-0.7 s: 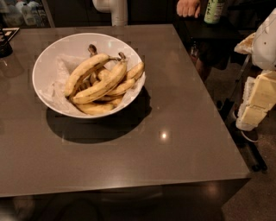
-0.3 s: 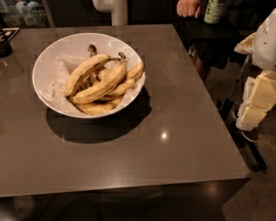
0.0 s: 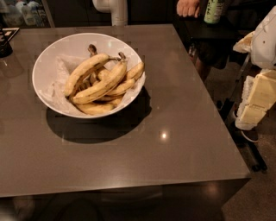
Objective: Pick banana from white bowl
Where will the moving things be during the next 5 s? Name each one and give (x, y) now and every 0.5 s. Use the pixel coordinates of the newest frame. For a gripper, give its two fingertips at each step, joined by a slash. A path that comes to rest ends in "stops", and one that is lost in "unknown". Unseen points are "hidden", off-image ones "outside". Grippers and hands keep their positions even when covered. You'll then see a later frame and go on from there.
robot gripper: (241, 127)/(235, 48) (230, 119)/(214, 41) (218, 115)/(192, 37) (203, 110)/(178, 34) (183, 103)/(153, 32) (170, 101)/(131, 35) (165, 100)/(124, 34) (146, 93)/(103, 33) (131, 91)/(91, 40) (119, 91)/(86, 54) (114, 96)/(88, 66)

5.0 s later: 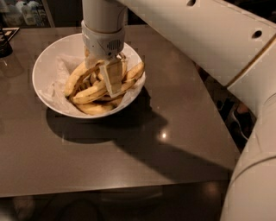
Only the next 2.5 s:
spotted yellow banana: (103, 84) (103, 84) (103, 84) (105, 83) (108, 81) (115, 76)
robot gripper: (114, 96)/(88, 66) (115, 101)/(92, 77) (112, 99)/(95, 82) (110, 94)/(99, 82) (113, 92)/(102, 78) (121, 89)/(110, 71)

